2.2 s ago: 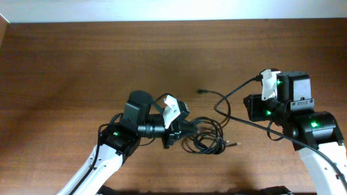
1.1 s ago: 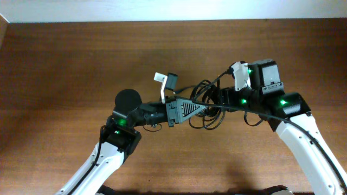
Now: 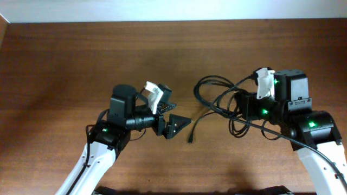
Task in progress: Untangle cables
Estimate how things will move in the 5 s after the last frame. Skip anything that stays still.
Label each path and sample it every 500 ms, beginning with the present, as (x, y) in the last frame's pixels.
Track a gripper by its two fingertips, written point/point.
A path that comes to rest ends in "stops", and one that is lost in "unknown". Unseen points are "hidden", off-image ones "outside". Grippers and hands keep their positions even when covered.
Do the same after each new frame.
black cable with silver plug: (223, 104) (223, 121) (225, 131) (227, 137) (222, 139) (206, 135) (209, 125) (209, 122) (212, 125) (213, 121) (212, 120)
black cable with black plugs: (223, 107) (224, 124) (226, 133) (228, 139) (223, 140) (207, 136) (210, 126) (210, 125) (213, 126) (214, 122) (213, 121)
thin black cable with gold tips: (224, 106) (224, 123) (226, 133) (228, 139) (223, 141) (207, 137) (211, 128) (213, 125) (214, 125) (215, 122) (213, 120)
robot's left gripper: (176, 106)/(190, 120) (202, 111)/(218, 139) (214, 112)/(226, 139) (226, 144)/(226, 144) (219, 138)/(219, 138) (200, 121)/(200, 121) (204, 105)/(204, 105) (204, 102)/(204, 102) (195, 120)/(216, 146) (197, 123)/(205, 130) (188, 118)/(189, 119)
robot's right gripper: (240, 99)/(241, 99) (237, 124)/(237, 124) (230, 128)/(230, 128) (230, 130)/(230, 130) (218, 122)/(236, 124) (224, 102)/(241, 108) (219, 120)/(230, 110) (221, 121)/(221, 121) (219, 116)/(219, 116) (217, 120)/(217, 119) (221, 119)/(221, 119)

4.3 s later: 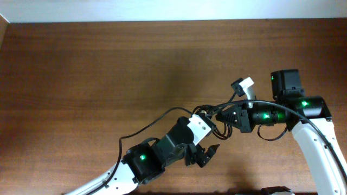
black cable with silver plug: (214, 121) (212, 120) (210, 120) (213, 119) (209, 116) (195, 114) (190, 115) (184, 116) (195, 119) (199, 117) (205, 121)
black cable with black plugs: (215, 122) (213, 122) (211, 121) (214, 120) (210, 118) (196, 116) (192, 116) (187, 116) (196, 122) (201, 121) (207, 125)
thin black cable with gold tips: (215, 122) (214, 121) (213, 119) (215, 119) (210, 117) (196, 115) (191, 116) (186, 117) (196, 121) (201, 120) (206, 124)
robot's left gripper: (198, 123)/(219, 146) (194, 123)/(195, 123) (192, 107)/(193, 107) (206, 143)/(206, 145) (184, 124)/(201, 153) (151, 103)/(178, 118) (186, 110)/(186, 110) (161, 98)/(162, 98) (188, 94)/(189, 95) (195, 89)/(195, 90) (208, 94)/(208, 95)
robot's right gripper: (217, 117)/(217, 117) (219, 120)/(219, 120) (222, 123)/(222, 123) (221, 111)/(221, 111) (217, 110)/(217, 110) (212, 106)/(212, 106) (212, 104)/(212, 104) (219, 108)/(231, 105) (212, 117)/(215, 105) (212, 116)/(213, 106) (212, 116)/(213, 107)

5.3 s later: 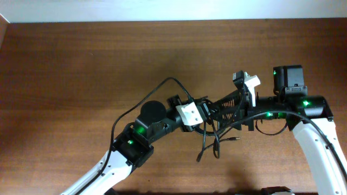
black cable with silver plug: (209, 125) (208, 118) (207, 112) (203, 116) (197, 120) (185, 126) (170, 136) (172, 127) (175, 125) (187, 120) (190, 115)
black cable with black plugs: (210, 129) (209, 123) (208, 116) (204, 119) (199, 121) (184, 129) (166, 143) (170, 135) (173, 133) (185, 127) (191, 119)
thin black cable with gold tips: (210, 127) (210, 122) (209, 116) (204, 119) (199, 122) (183, 130) (167, 145) (174, 138) (179, 136) (190, 133) (195, 127)
robot's left gripper: (208, 98)/(208, 99) (200, 88)/(214, 118) (167, 84)/(194, 96) (163, 98)/(189, 107) (151, 111)/(176, 116) (150, 109)/(175, 115) (153, 95)/(178, 106) (162, 82)/(186, 90) (169, 85)/(191, 92) (165, 103)/(187, 115) (160, 97)/(182, 110)
robot's right gripper: (212, 115)/(213, 106) (229, 99)/(229, 99) (227, 100)/(227, 100) (205, 120)/(204, 119) (220, 104)/(220, 104) (228, 94)/(228, 94) (207, 128)/(210, 108) (188, 142)/(189, 120) (184, 132)/(184, 123) (203, 104)/(203, 104) (202, 110)/(202, 110)

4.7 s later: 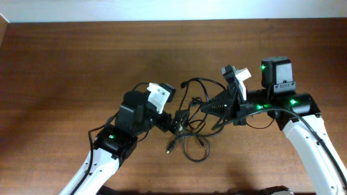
black cable with silver plug: (194, 116) (187, 114) (195, 121) (202, 127) (201, 127) (200, 109) (189, 85) (174, 83) (186, 67) (191, 60) (173, 90)
black cable with black plugs: (192, 122) (190, 116) (196, 119) (202, 122) (202, 122) (207, 122) (211, 122) (206, 120) (202, 118) (201, 116) (206, 114)
thin black cable with gold tips: (196, 130) (194, 125) (200, 127) (204, 129) (204, 129) (198, 124) (191, 114) stops
robot's left gripper: (167, 96)/(189, 111) (125, 105)/(150, 108) (141, 102)/(160, 110) (174, 112)/(187, 134) (187, 120)/(195, 140) (201, 106)/(201, 106) (192, 59)/(192, 59) (128, 46)/(128, 46) (172, 17)/(172, 17) (174, 14)/(174, 14) (106, 31)/(106, 31)
robot's right gripper: (201, 108)/(201, 108) (215, 99)/(215, 99) (231, 95)/(231, 95) (232, 106)/(244, 105) (236, 112)/(246, 111) (240, 115)/(247, 115) (237, 115)/(252, 115) (237, 115)/(252, 115) (224, 108)/(236, 103) (180, 127)/(193, 120) (231, 111)/(253, 119)

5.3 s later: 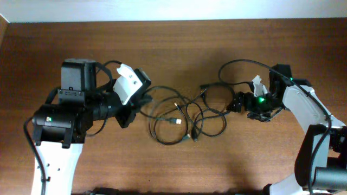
black cable with silver plug: (162, 108) (111, 86) (41, 101) (27, 108) (27, 112) stops
black cable with black plugs: (209, 113) (209, 113) (209, 113) (209, 113) (209, 113) (209, 113) (209, 113) (209, 113) (207, 103) (187, 69) (91, 51)
robot's left gripper: (151, 97)/(151, 97) (95, 57)/(95, 57) outside outside (48, 81)/(71, 68) (166, 94)/(184, 109) (185, 115)/(209, 126) (191, 123)/(208, 127) (203, 99)/(203, 99) (180, 21)/(180, 21) (59, 3)/(59, 3)
robot's right gripper: (228, 109)/(247, 116) (226, 110)/(244, 117) (226, 112)/(244, 118) (226, 113)/(244, 119) (226, 113)/(244, 119) (228, 115)/(248, 120) (243, 103)/(259, 117) (252, 100)/(266, 117) (255, 106)/(265, 117) (255, 106)/(265, 117) (254, 109)/(265, 120)

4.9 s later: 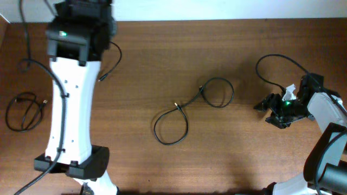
black cable with black plugs: (98, 51) (64, 49) (55, 51) (57, 54) stops
thin black cable with gold tips: (192, 110) (192, 110) (192, 110) (192, 110) (192, 110) (192, 110) (192, 110) (190, 111) (189, 113) (146, 117) (104, 121)
robot's left gripper: (79, 2)/(79, 2) (32, 2)/(32, 2) (41, 24)/(41, 24) (54, 53)/(76, 40) (38, 49)/(65, 35) (148, 58)/(170, 71) (206, 84)/(219, 103) (206, 74)/(219, 94) (204, 87)/(204, 87) (175, 55)/(175, 55) (82, 57)/(82, 57)
robot's right gripper: (255, 108)/(265, 119) (253, 114)/(264, 124) stops

